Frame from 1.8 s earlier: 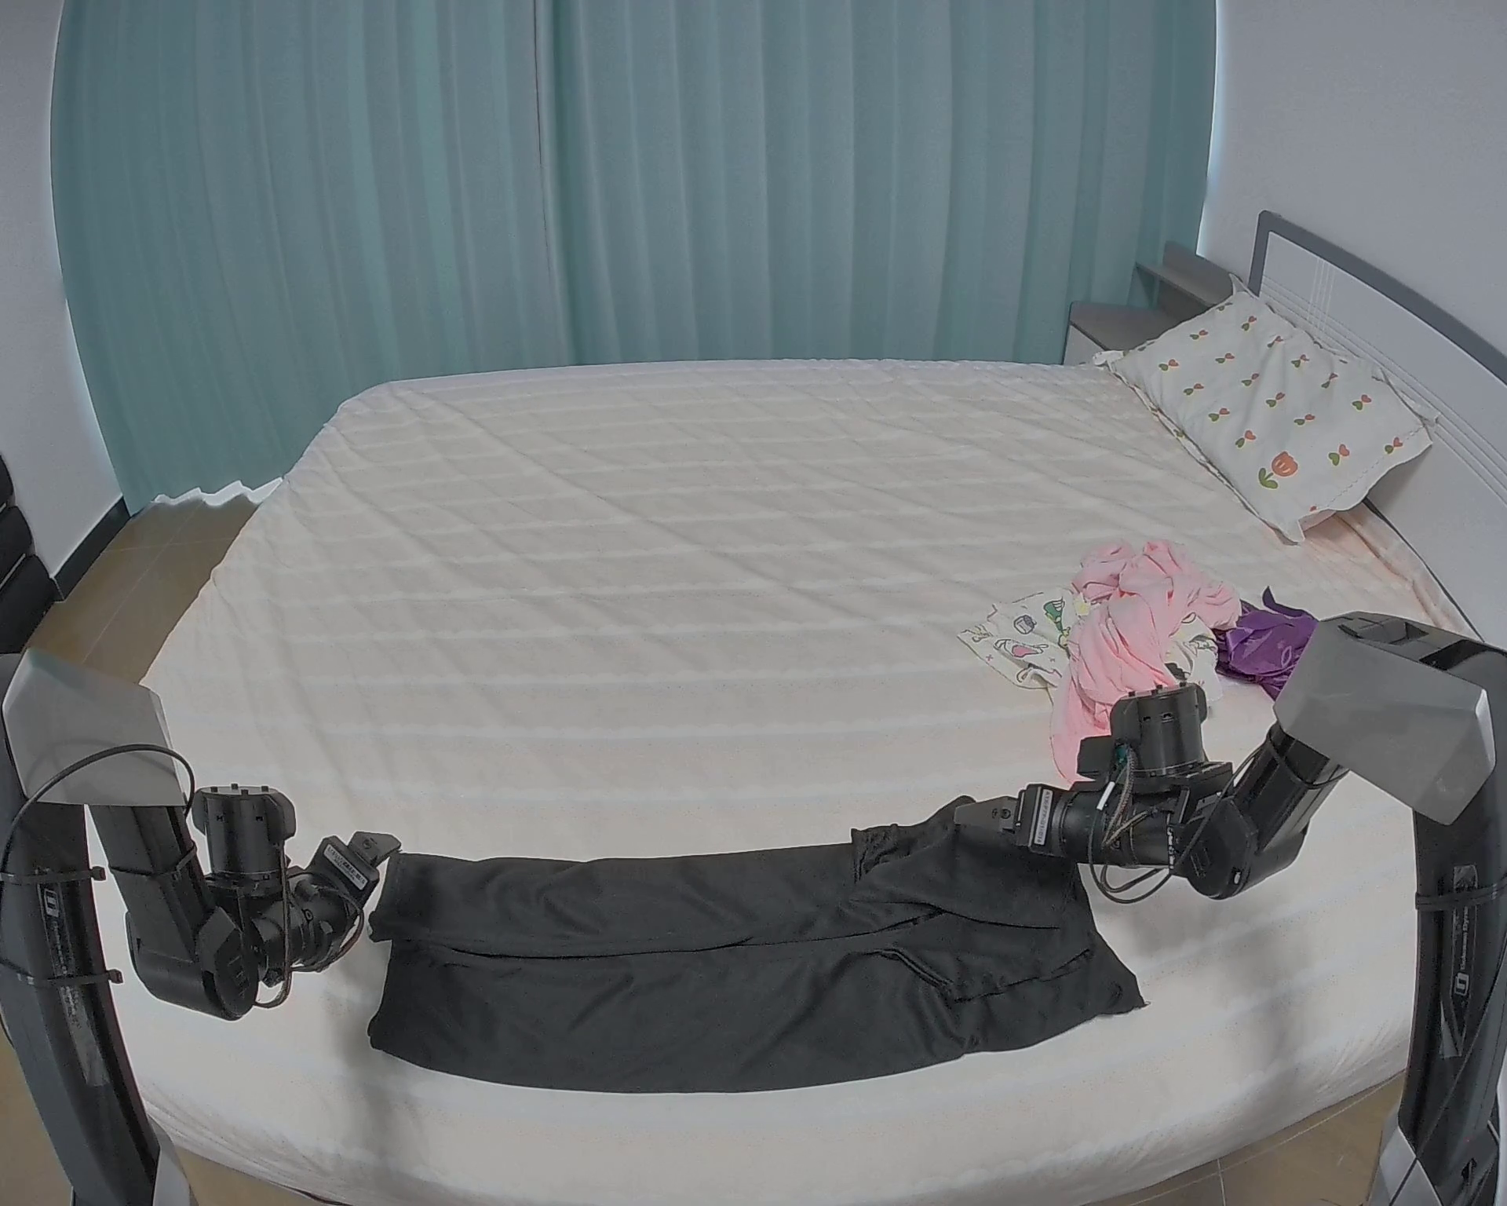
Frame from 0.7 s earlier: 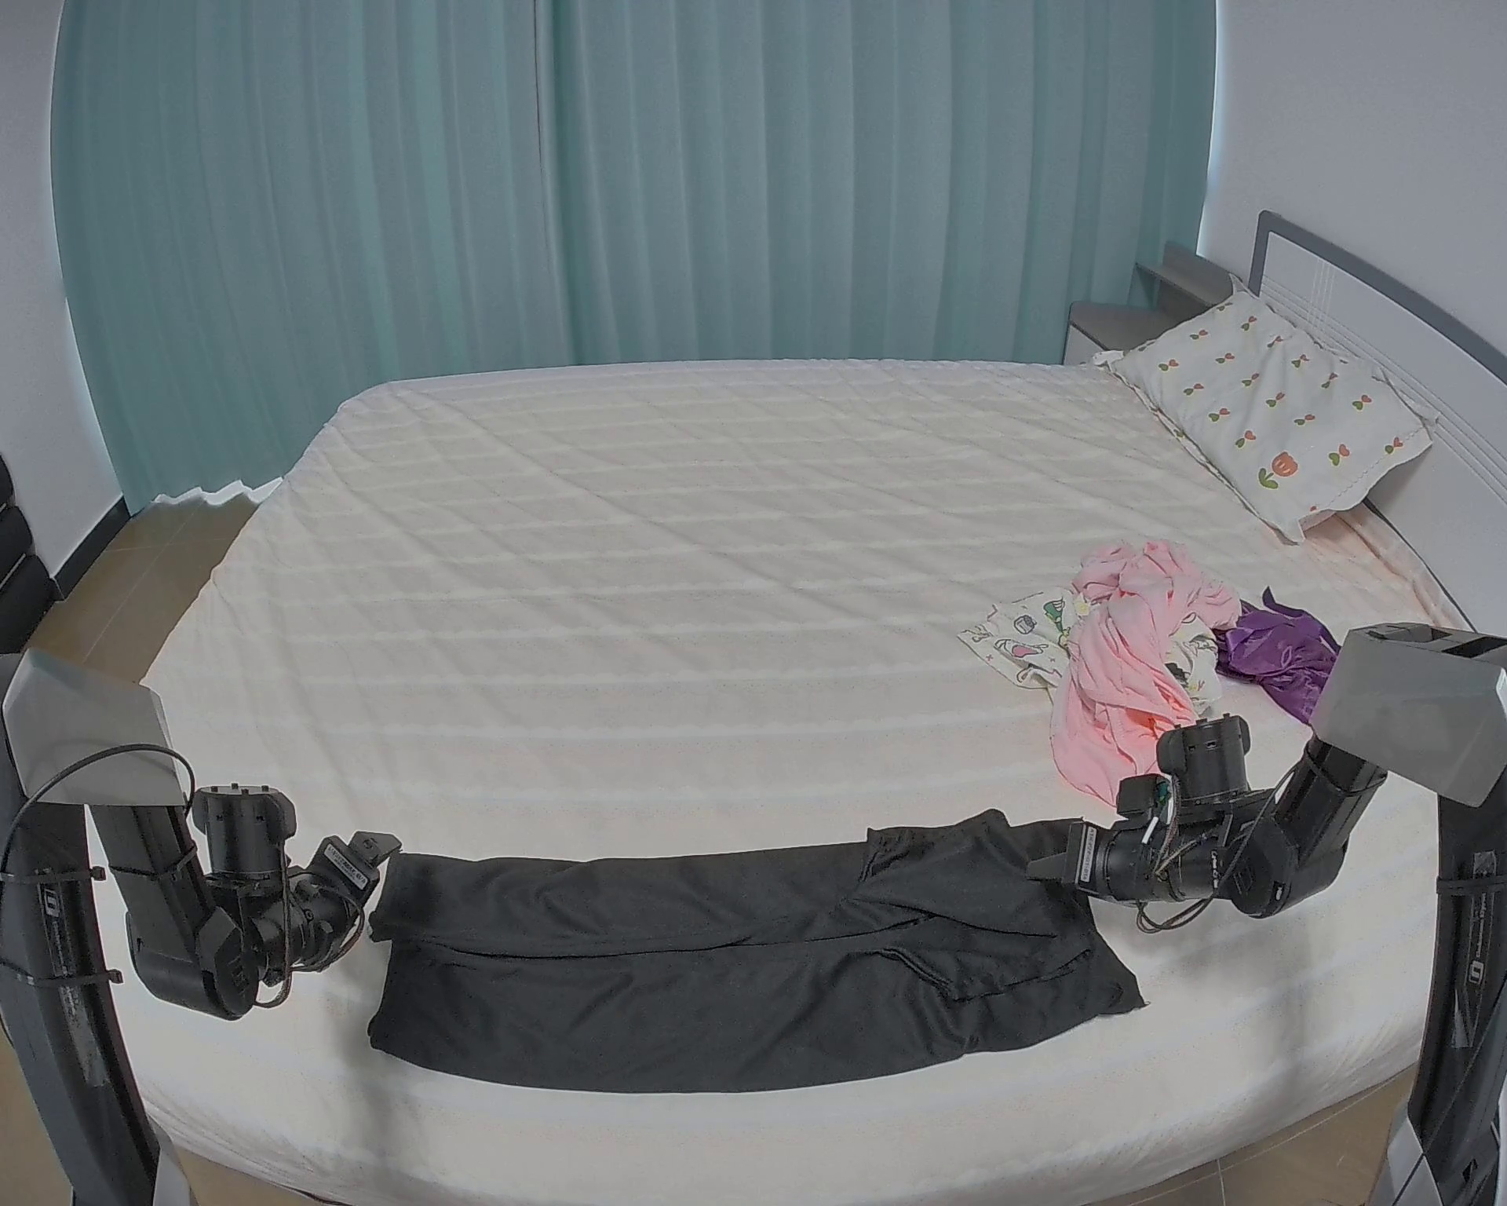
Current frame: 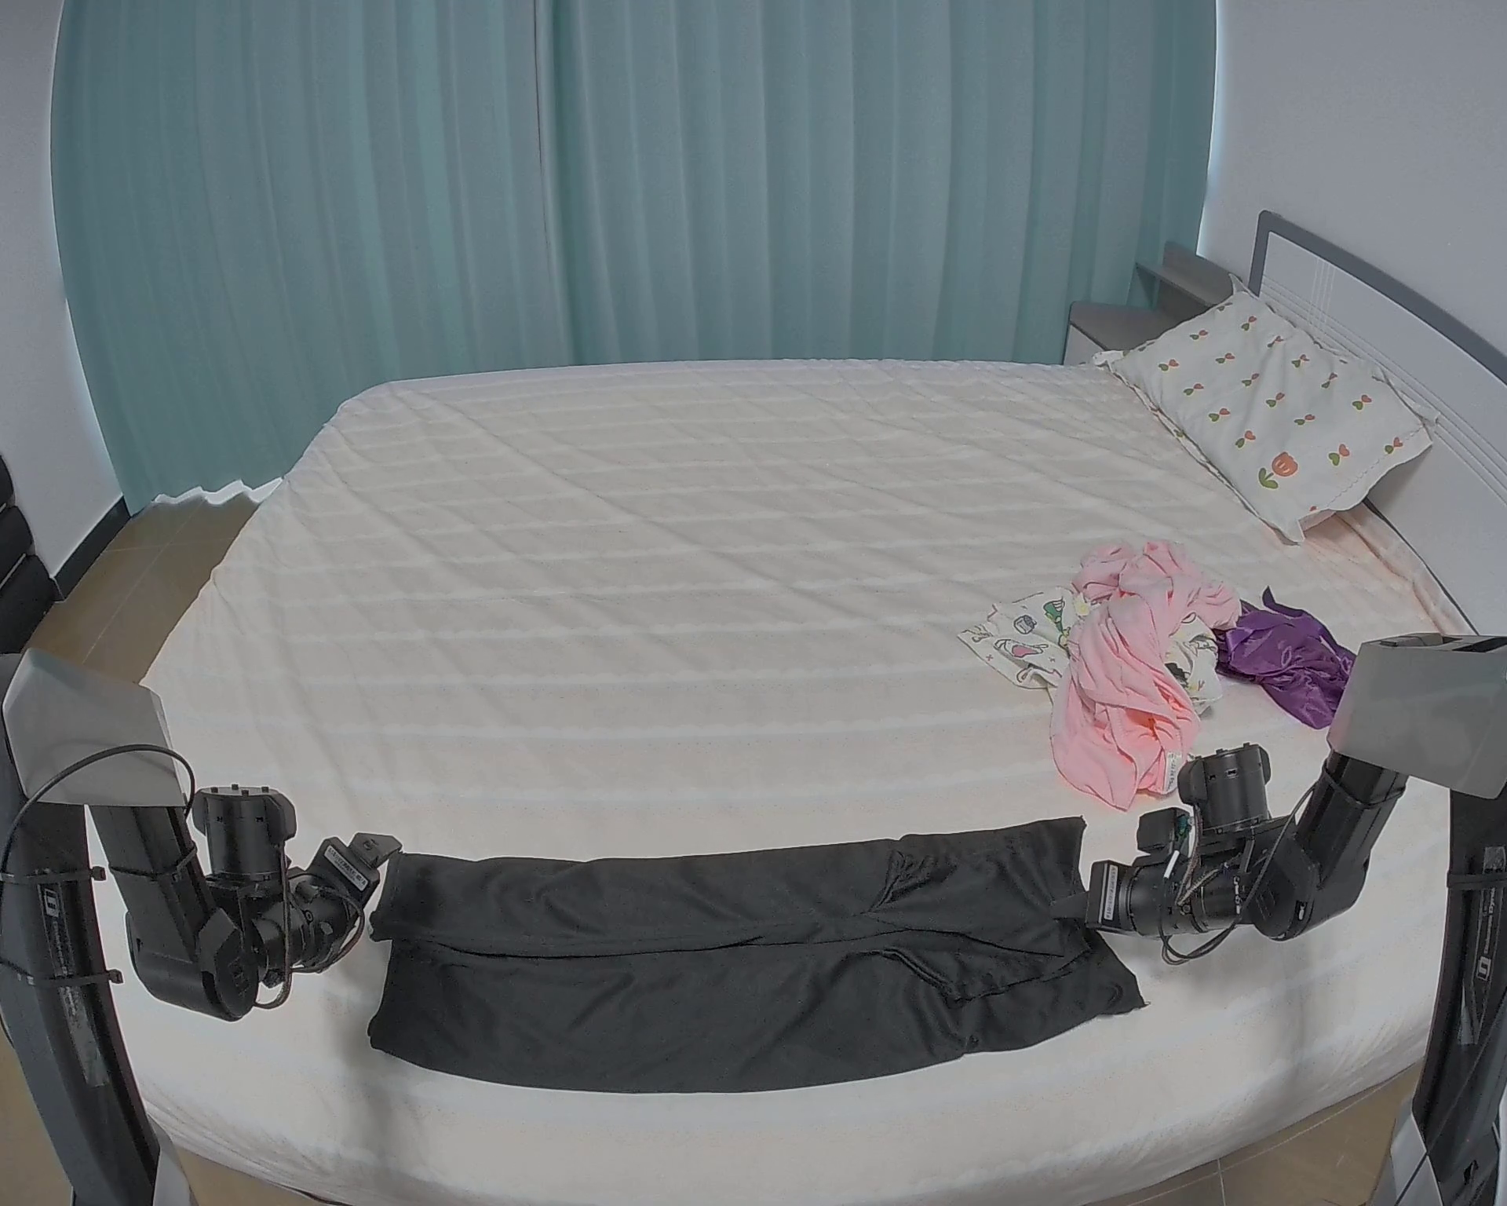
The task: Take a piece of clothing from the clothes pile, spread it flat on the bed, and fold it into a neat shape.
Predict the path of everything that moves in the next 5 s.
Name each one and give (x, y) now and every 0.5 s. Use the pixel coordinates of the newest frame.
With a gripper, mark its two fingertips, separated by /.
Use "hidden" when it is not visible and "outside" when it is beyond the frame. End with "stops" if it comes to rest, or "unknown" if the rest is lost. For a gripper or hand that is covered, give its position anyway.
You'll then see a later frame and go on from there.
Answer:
robot's left gripper: (348, 921)/(394, 846) (353, 890)/(402, 815) (376, 870)/(443, 812) (383, 874)/(452, 824) (399, 834)/(402, 830) (380, 830)/(383, 826) (379, 829)/(382, 826) (379, 829)/(382, 825) (367, 826)/(370, 822) (347, 863)/(399, 796) (372, 875)/(438, 831)
robot's right gripper: (1053, 907)/(1059, 908) (1027, 889)/(1092, 911) (1025, 870)/(1084, 902) (1022, 879)/(1082, 910) (1022, 869)/(1081, 899) (1038, 838)/(1093, 871) (1025, 802)/(1077, 836) (1048, 798)/(1051, 800) (1060, 797)/(1063, 799) (1040, 777)/(1086, 817) (1048, 786)/(1096, 829)

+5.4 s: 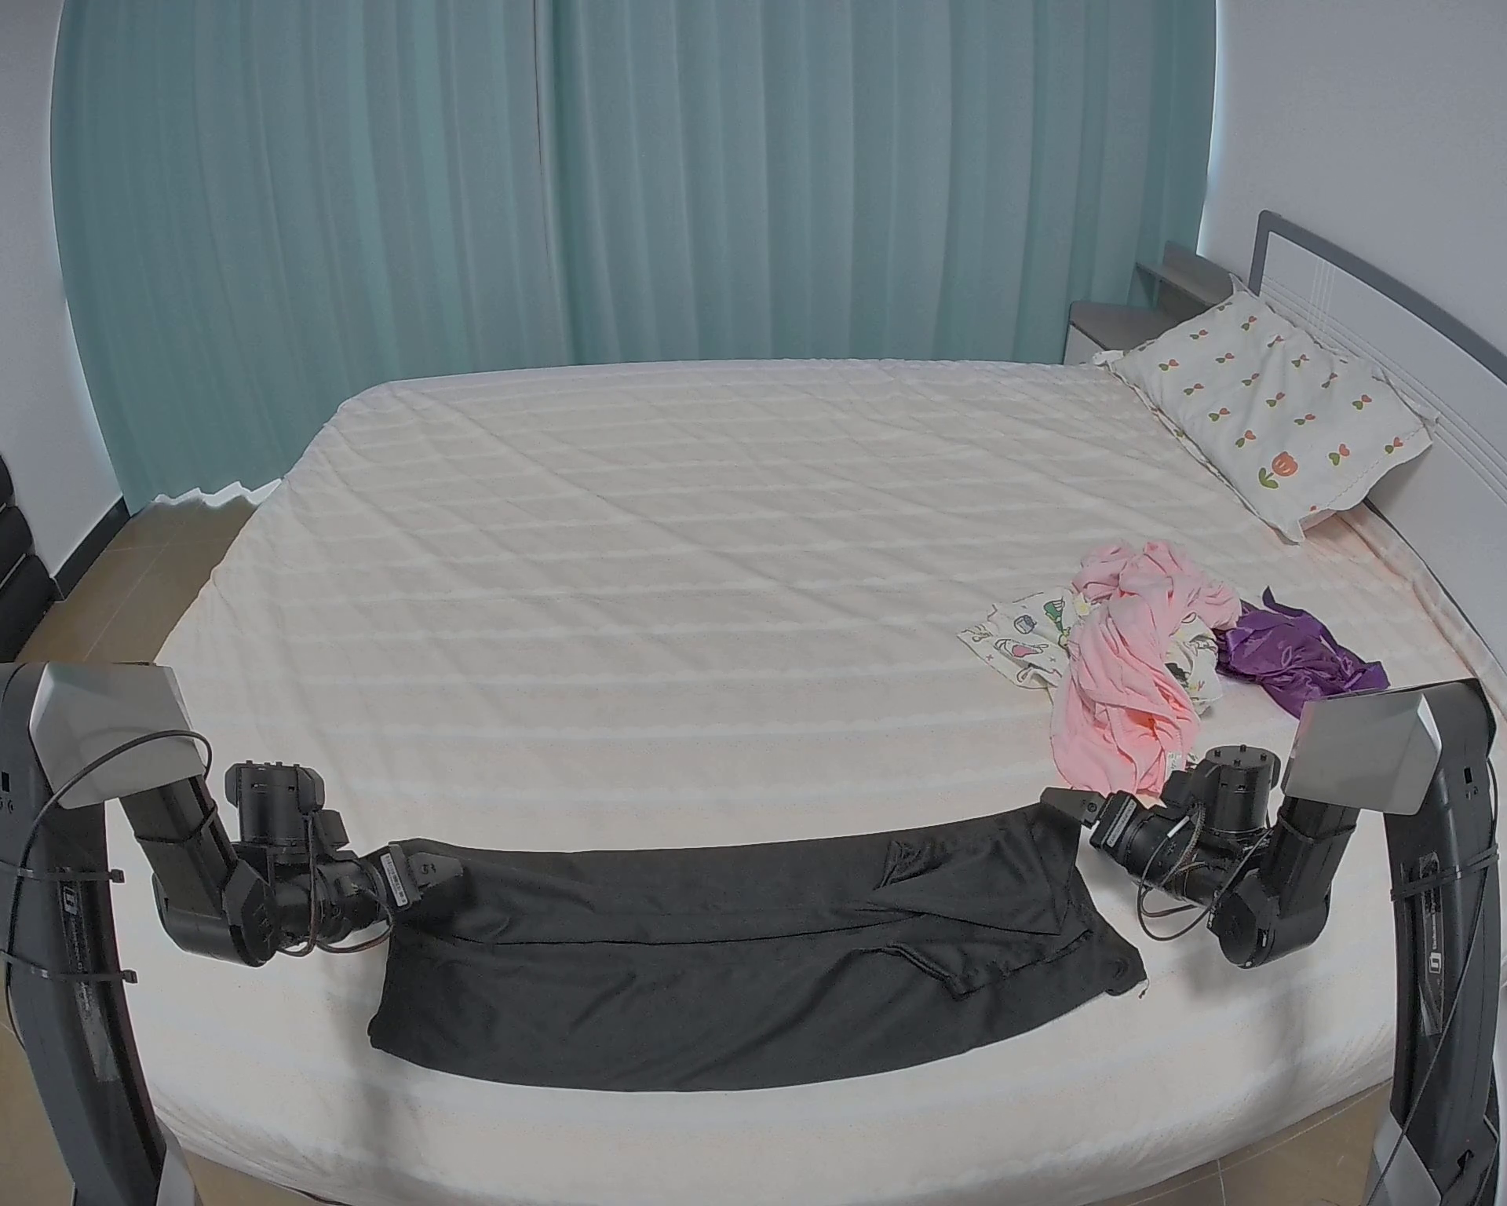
black garment: (749, 949) (749, 949) (749, 949) (749, 949) (749, 949) (750, 949) (752, 949) (755, 949) (745, 951) (687, 957) (653, 960)
robot's left gripper: (384, 899)/(456, 867) (387, 907)/(463, 882) (398, 920)/(475, 897) (407, 924)/(486, 902) (414, 915)/(495, 896) (410, 917)/(489, 896) (429, 922)/(507, 902) (464, 924)/(480, 920) (416, 899)/(422, 897) (336, 897)/(341, 894) (327, 884)/(333, 880)
robot's right gripper: (1048, 792)/(1096, 835) (1047, 793)/(1095, 835) (1047, 792)/(1095, 835) (1048, 791)/(1096, 834) (1048, 791)/(1095, 834) (1048, 791)/(1095, 834) (1047, 791)/(1094, 834) (1048, 791)/(1095, 834) (1082, 747)/(1117, 803) (1093, 740)/(1125, 797) (1093, 739)/(1124, 797)

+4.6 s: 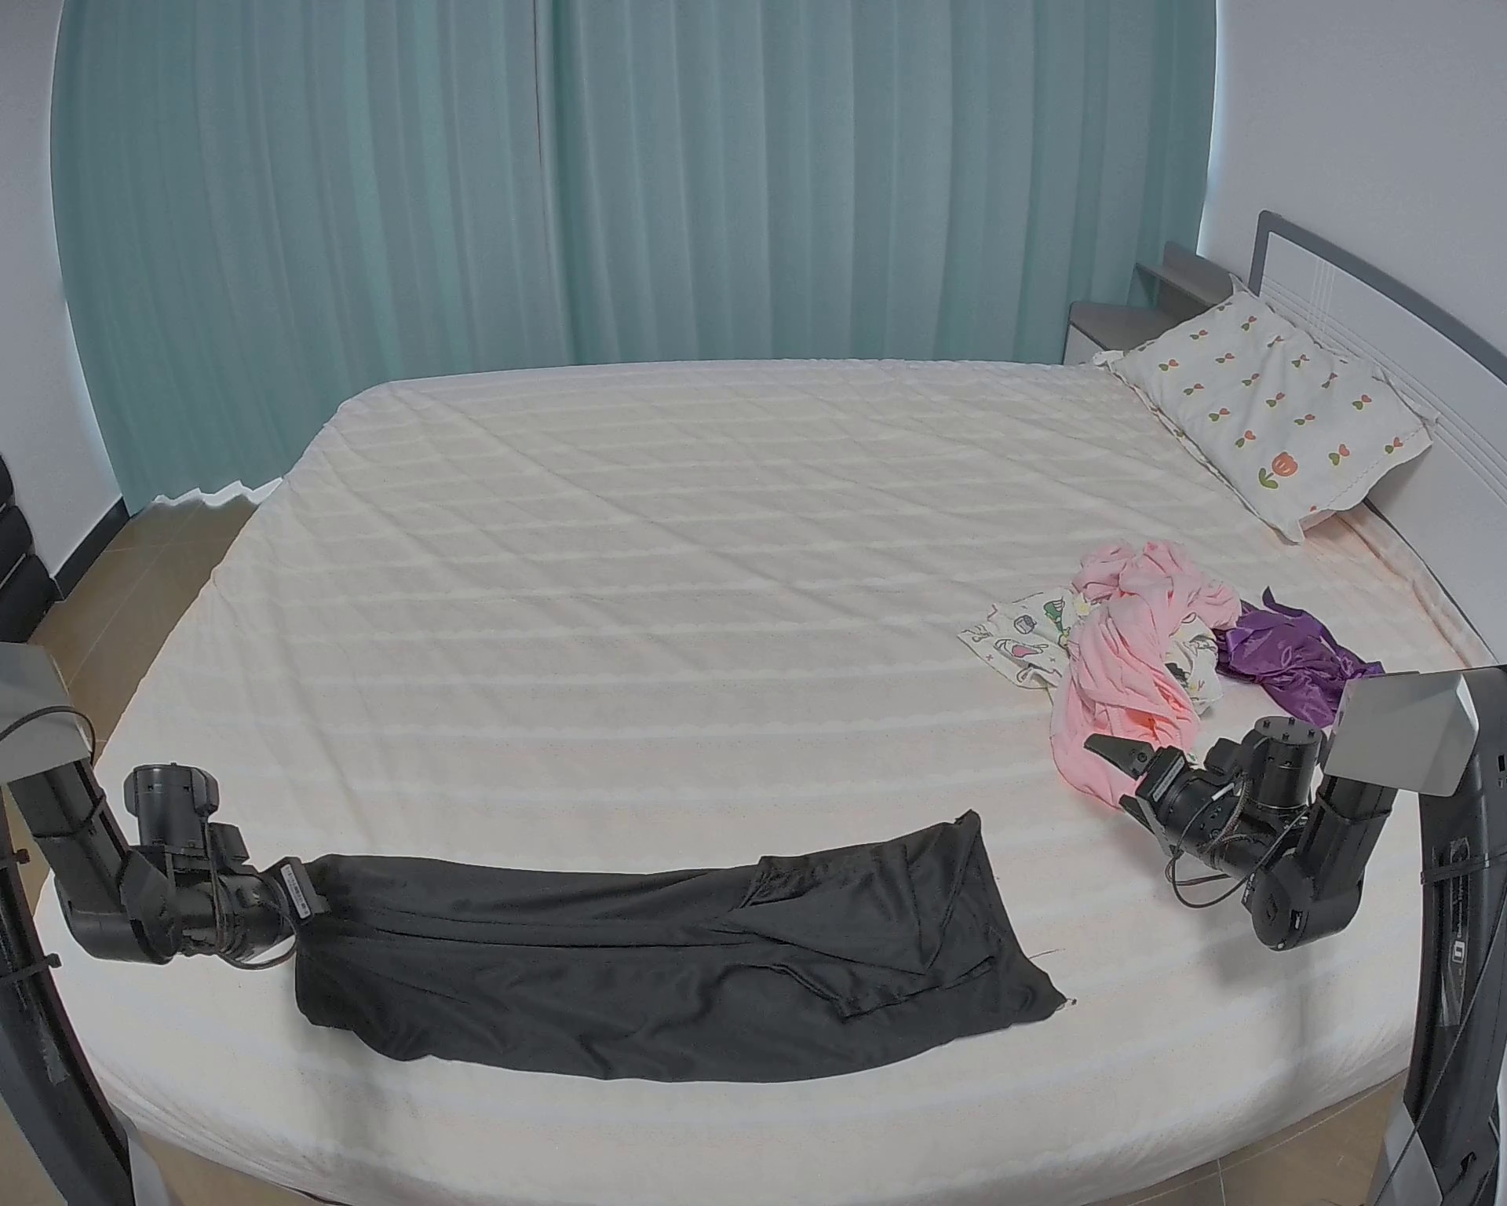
black garment: (673, 959) (648, 960) (617, 960) (582, 958) (552, 958) (523, 957) (514, 946) (518, 928) (570, 924) (670, 927) (786, 932)
robot's left gripper: (321, 908)/(326, 905) (353, 890)/(359, 886) (439, 901)/(447, 898) (533, 898)/(541, 894) (599, 887)/(607, 884) (576, 905)/(670, 843) (552, 929)/(637, 846) (515, 958)/(588, 868) (431, 923)/(488, 826) (415, 920)/(466, 825) (414, 923)/(465, 829)
robot's right gripper: (1093, 739)/(1125, 797) (1093, 739)/(1124, 797) (1092, 739)/(1123, 796) (1091, 738)/(1122, 795) (1090, 739)/(1121, 796) (1090, 741)/(1120, 797) (1088, 744)/(1118, 801) (1084, 749)/(1115, 806) (1055, 750)/(1091, 806) (925, 765)/(978, 815) (804, 782)/(874, 829)

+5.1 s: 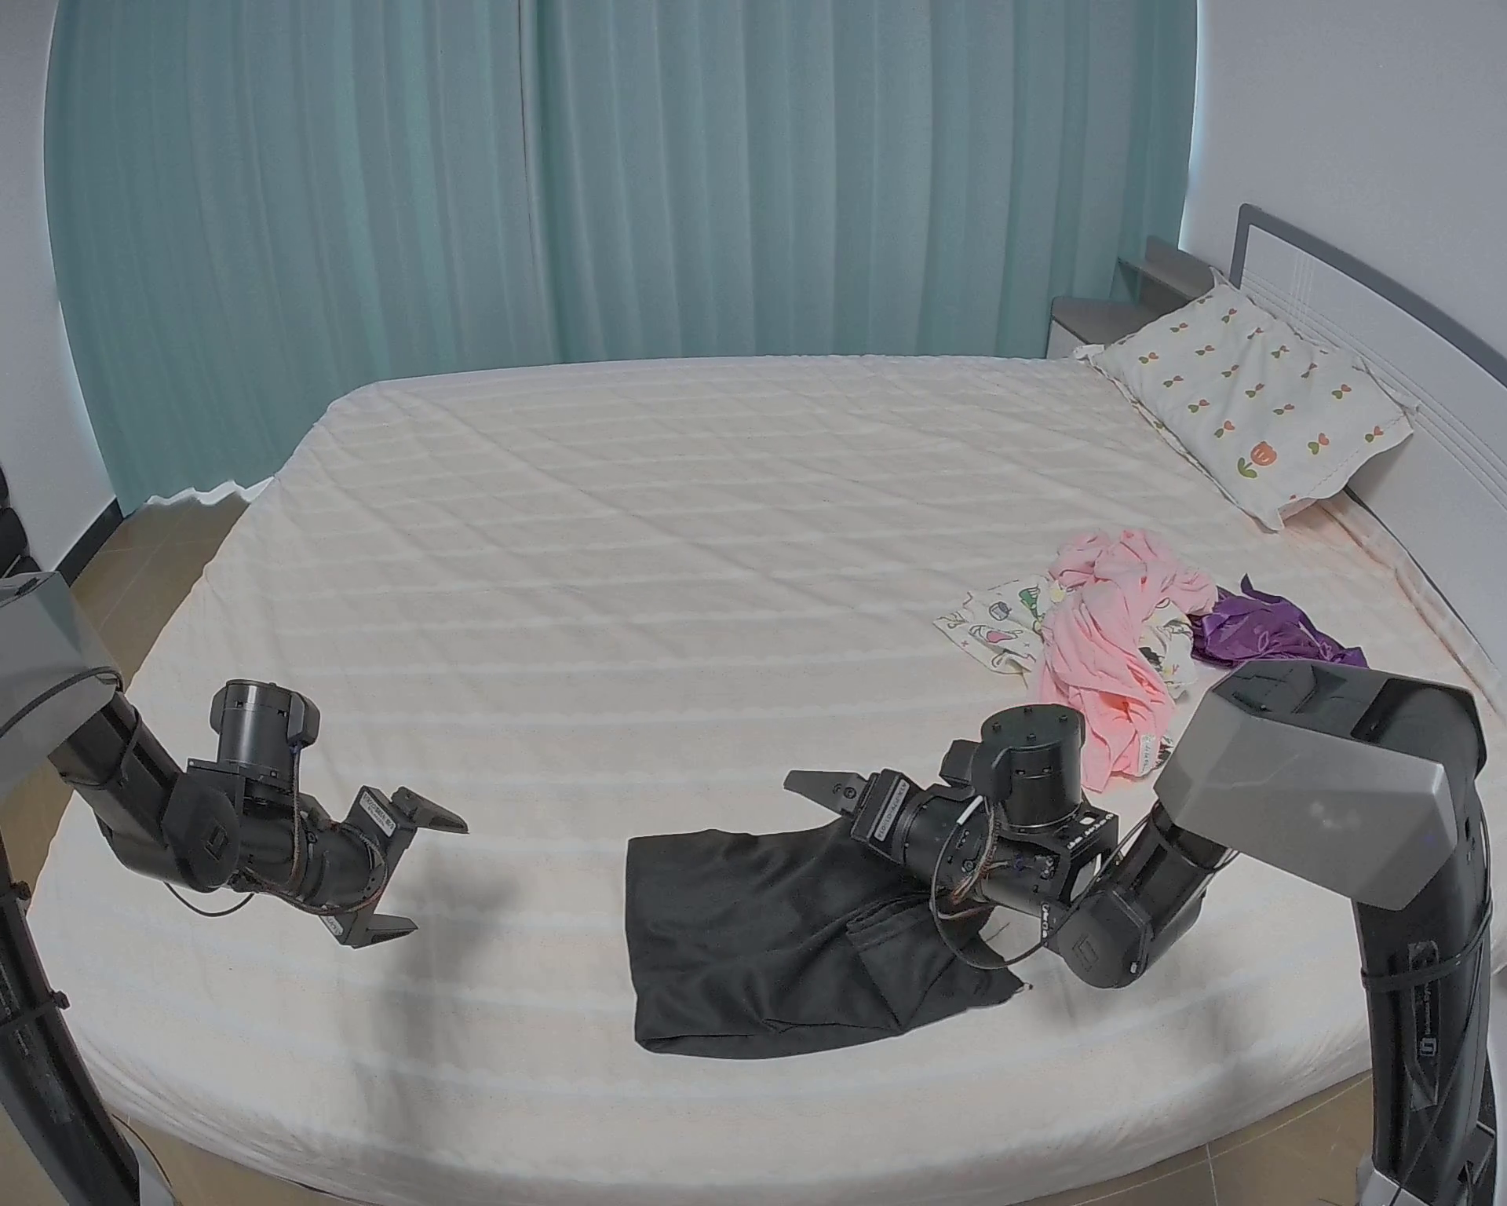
black garment: (810, 933) (848, 947) (850, 945) (850, 945) (871, 914) (871, 910) (873, 909) (883, 909) stops
robot's right gripper: (794, 778)/(864, 825) (802, 803)/(873, 849) (915, 761)/(978, 817) (941, 781)/(1011, 829) (898, 864)/(988, 859) (903, 917)/(993, 884) (992, 921)/(997, 919) (1097, 925)/(1102, 923) (1062, 935)/(1152, 906) (1030, 777)/(1112, 787) (973, 767)/(1029, 788)

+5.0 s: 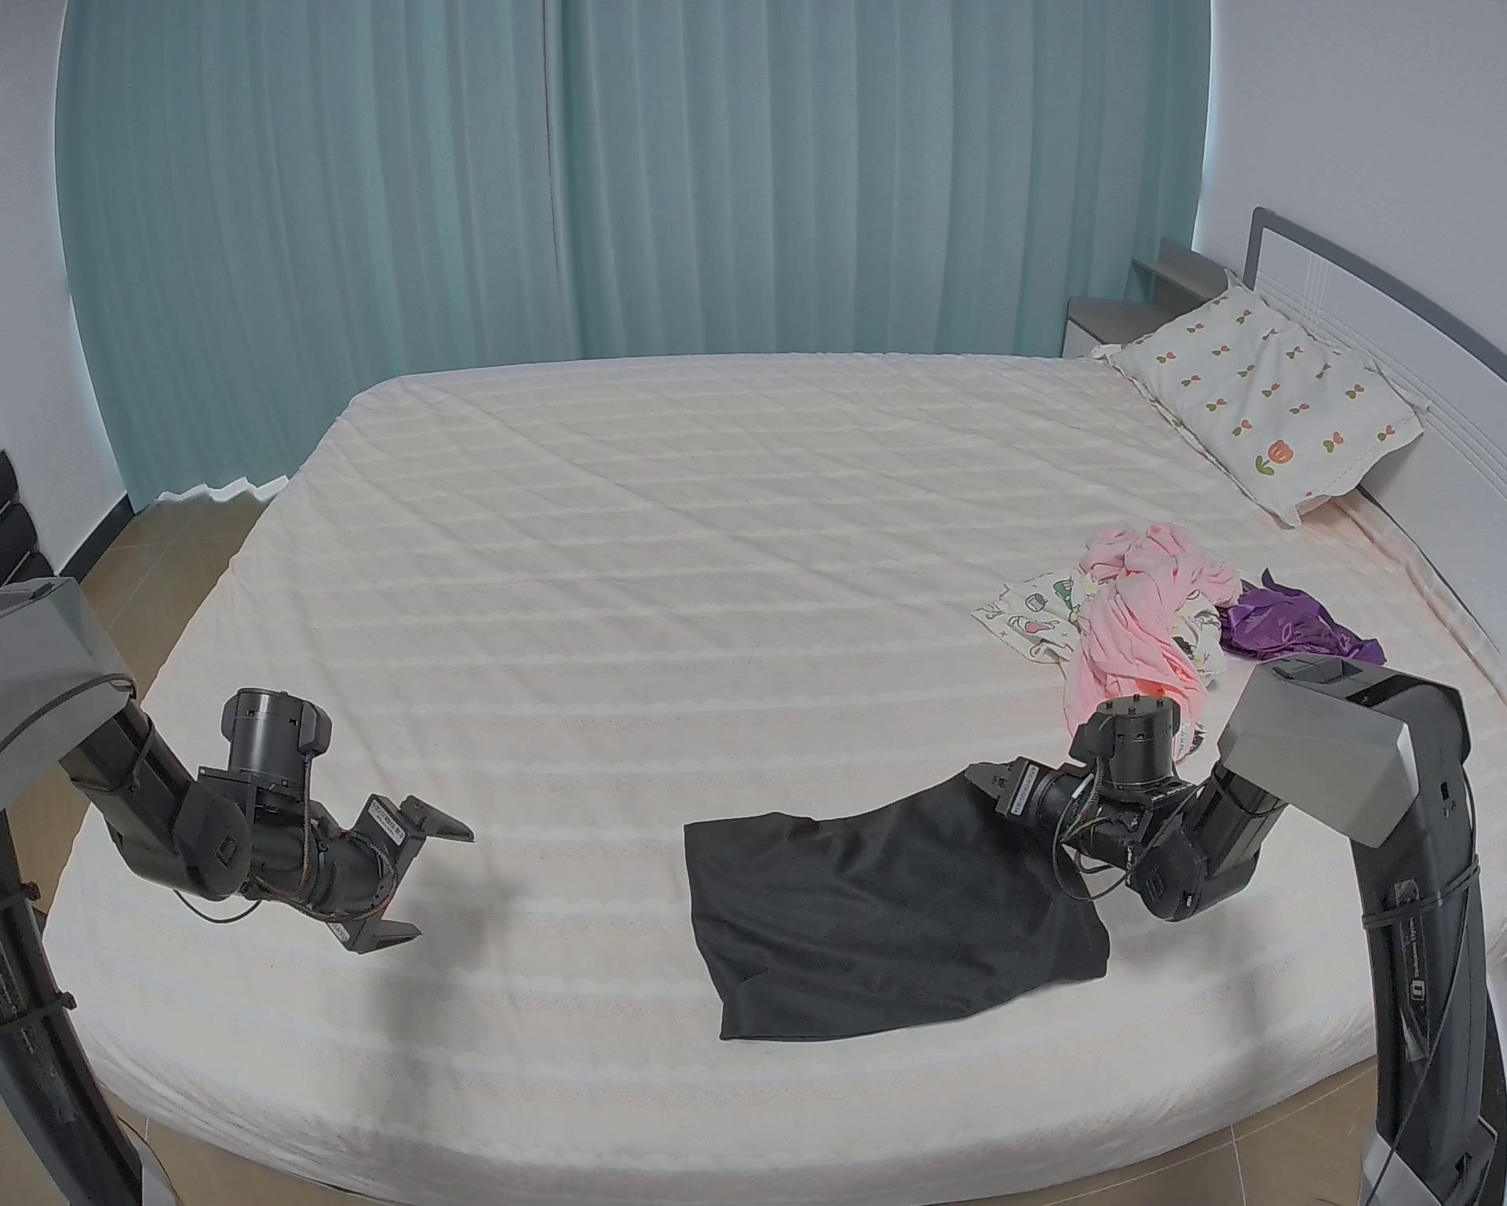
black garment: (895, 912) (897, 902) (900, 902) (899, 893) (896, 875) (895, 870) (896, 870) (897, 871) (839, 873) (754, 876) (725, 886)
robot's left gripper: (416, 928)/(468, 836) (419, 932)/(472, 841) (419, 932)/(472, 842) (419, 932)/(472, 842) (418, 933)/(475, 846) (419, 933)/(475, 847) (418, 933)/(474, 847) (417, 933)/(474, 847) (424, 926)/(483, 841) (488, 910)/(561, 838) (506, 893)/(595, 862)
robot's right gripper: (973, 767)/(1029, 788) (1033, 761)/(1036, 763) (1037, 752)/(1052, 765) (1031, 786)/(1085, 832) (1055, 849)/(1110, 878) (1077, 899)/(1080, 900) (1088, 895)/(1104, 900) (1098, 782)/(1132, 840) (1117, 730)/(1140, 800) stops

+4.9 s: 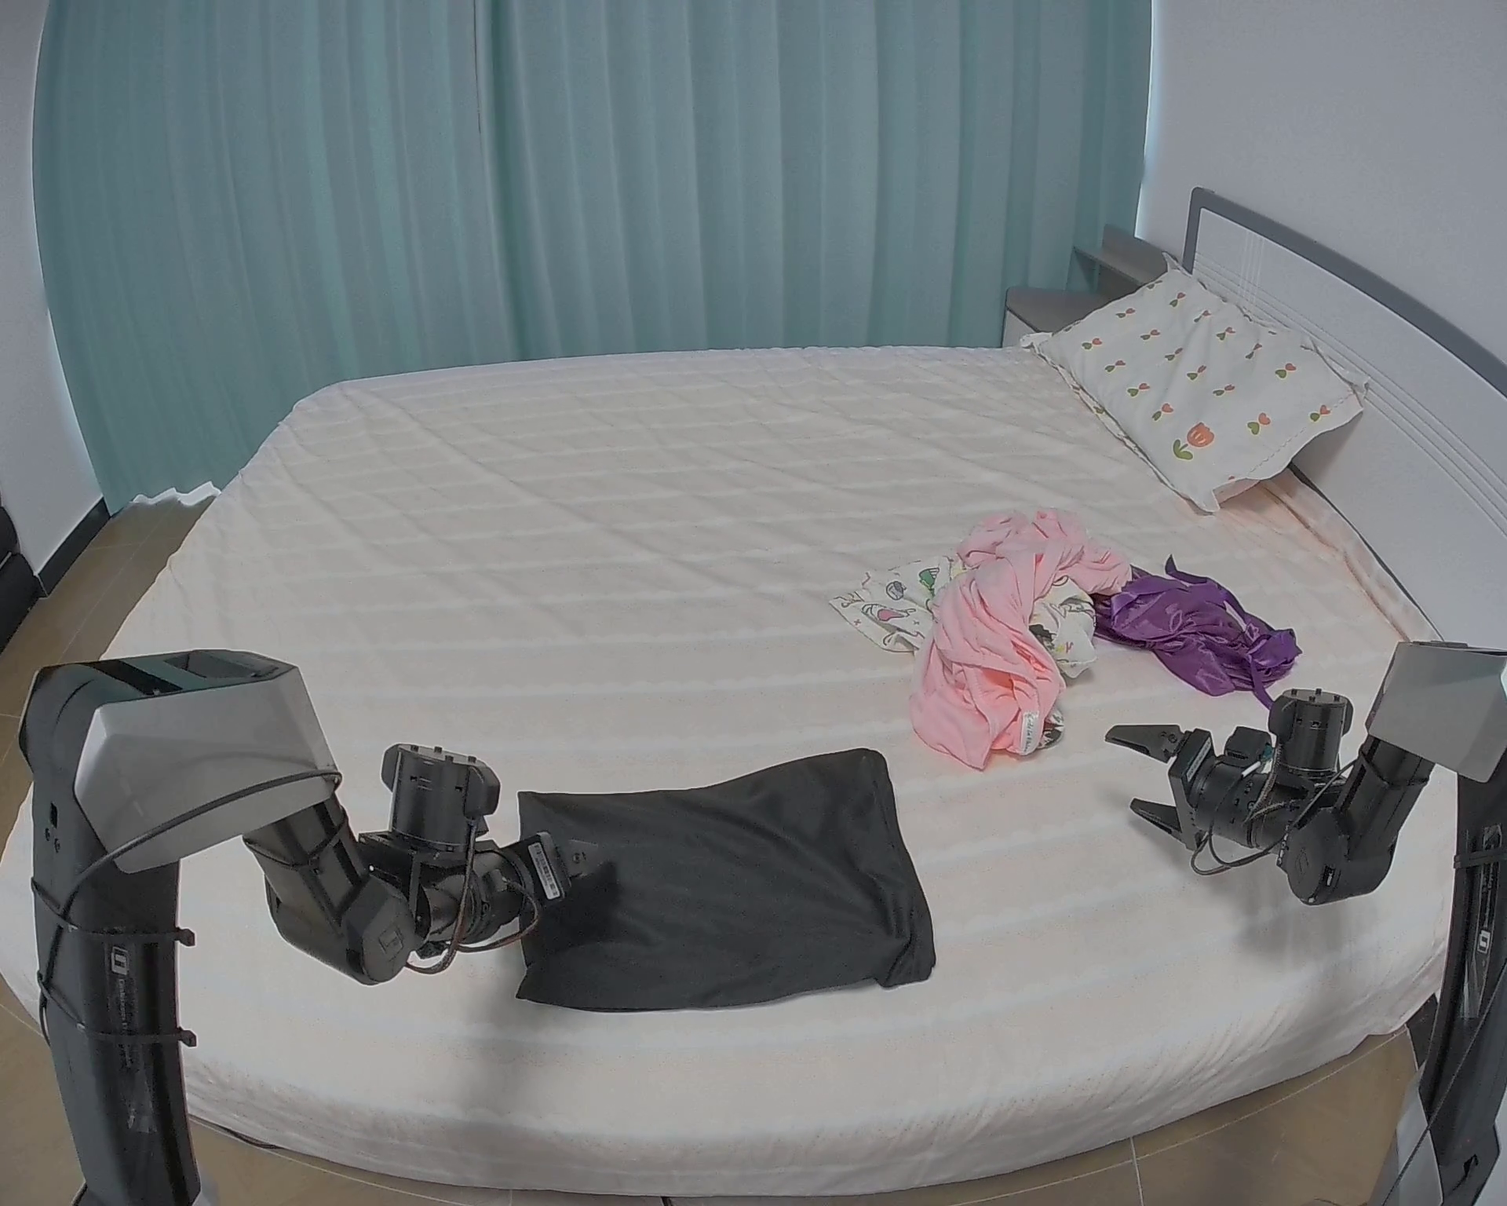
black garment: (725, 886) (725, 886) (725, 888) (724, 892) (719, 899) (713, 906) (704, 912) (695, 917) (697, 927) (698, 920) (695, 899)
robot's left gripper: (506, 887)/(594, 852) (539, 890)/(622, 861) (557, 890)/(608, 872) (568, 886)/(576, 883) (550, 886)/(557, 882) (536, 888)/(543, 885) (522, 882)/(529, 879) (517, 883)/(524, 879) (488, 906)/(553, 872) (474, 904)/(550, 862) (440, 879)/(510, 834)
robot's right gripper: (1114, 732)/(1137, 800) (1113, 734)/(1136, 802) (1113, 733)/(1136, 801) (1113, 734)/(1136, 801) (1114, 734)/(1136, 801) (1114, 733)/(1136, 800) (1113, 734)/(1136, 801) (1114, 734)/(1136, 801) (1113, 735)/(1135, 803) (1080, 741)/(1106, 806) (1029, 767)/(1064, 829)

